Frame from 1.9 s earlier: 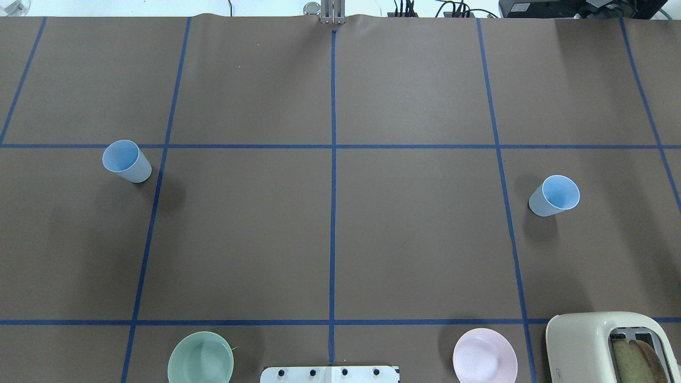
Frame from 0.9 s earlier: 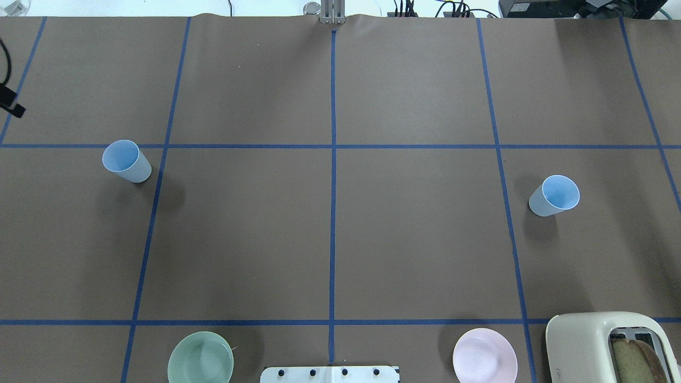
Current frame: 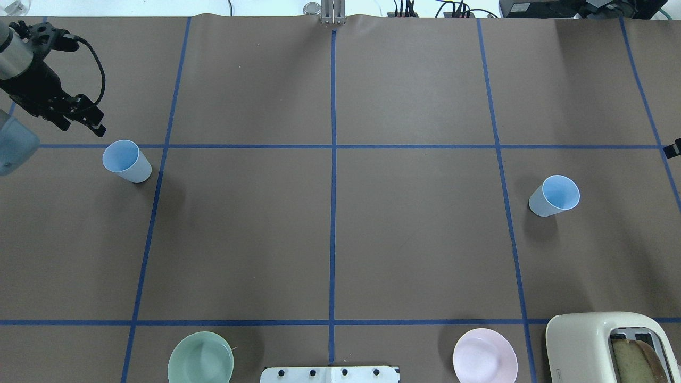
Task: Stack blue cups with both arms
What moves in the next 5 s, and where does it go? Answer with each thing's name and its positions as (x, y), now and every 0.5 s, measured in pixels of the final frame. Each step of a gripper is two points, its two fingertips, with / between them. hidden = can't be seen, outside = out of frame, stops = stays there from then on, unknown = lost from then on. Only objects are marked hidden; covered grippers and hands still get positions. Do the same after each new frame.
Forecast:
light blue cup: (127, 161) (127, 161) (127, 161) (128, 160) (146, 160) (205, 160) (265, 160) (309, 168) (321, 178) (325, 183) (329, 187)
robot's left gripper: (68, 127)/(101, 133) (84, 139)/(114, 144) (92, 146)/(119, 151) (107, 154)/(118, 156) (117, 154)/(118, 154) (163, 134)/(164, 133) (242, 147)/(243, 147) (295, 170)/(296, 170) (303, 181)/(304, 181) (307, 184)/(308, 184) (313, 189)/(313, 189)
robot's right gripper: (670, 152)/outside (641, 173)/(675, 161) (634, 179)/(667, 167) (630, 184)/(662, 170) (627, 186)/(659, 172) (614, 189)/(644, 175) (594, 176)/(622, 164) (586, 171)/(612, 162) (572, 173)/(597, 164) (566, 180)/(592, 170) (564, 186)/(590, 176)

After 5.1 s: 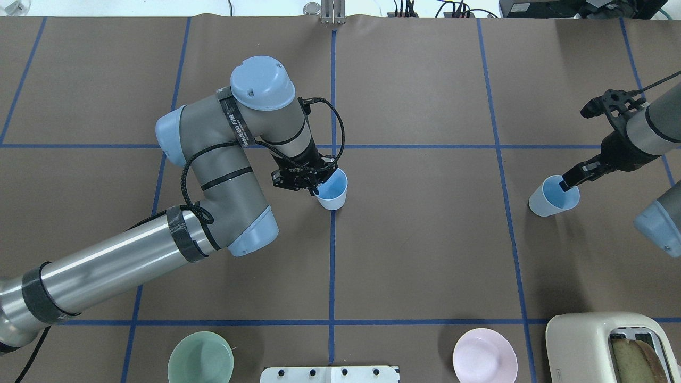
light blue cup: (554, 196) (554, 196) (554, 196) (554, 196) (554, 197) (553, 188) (538, 166) (488, 152) (422, 163) (397, 166) (360, 172)
robot's left gripper: (314, 190)/(315, 190) (316, 193)/(316, 192) (317, 192)/(318, 192) (303, 192)/(334, 184) (292, 170)/(329, 159) (266, 143)/(304, 129) (214, 124)/(252, 116) (164, 115)/(201, 114) (119, 115)/(153, 122) (93, 130)/(126, 140) (90, 133)/(122, 143)
robot's right gripper: (564, 186)/(589, 177) (562, 190)/(587, 180) (560, 194)/(584, 184) (562, 194)/(581, 186) (571, 190)/(572, 190) (570, 183)/(570, 182) (556, 160)/(557, 160) (503, 147)/(504, 147) (442, 159)/(443, 159) (399, 166)/(400, 166) (378, 170)/(380, 170)

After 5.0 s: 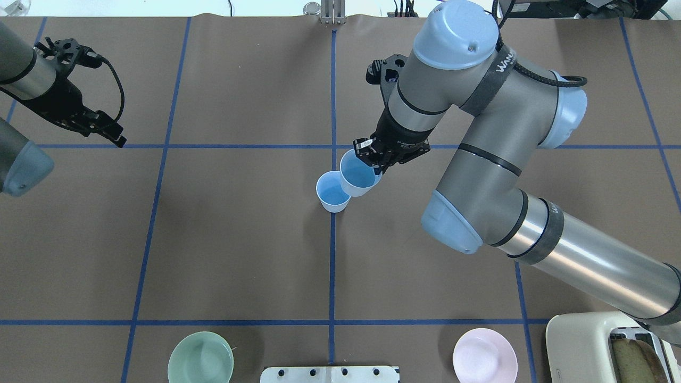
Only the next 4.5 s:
light blue cup: (360, 172) (351, 176) (341, 180) (336, 183) stops
robot's left gripper: (90, 133)/(122, 143) (90, 134)/(122, 144) (90, 135)/(122, 144) (90, 135)/(122, 144) (91, 134)/(123, 144) (91, 133)/(124, 143) (88, 128)/(121, 138) (63, 114)/(98, 123) outside/(36, 111) outside
robot's right gripper: (378, 170)/(380, 170) (364, 173)/(365, 173) (358, 177)/(359, 177) (355, 178)/(356, 178) (354, 180)/(360, 179) (341, 177)/(379, 172) (395, 149)/(438, 147) (483, 97)/(528, 100) (600, 95)/(647, 97) outside

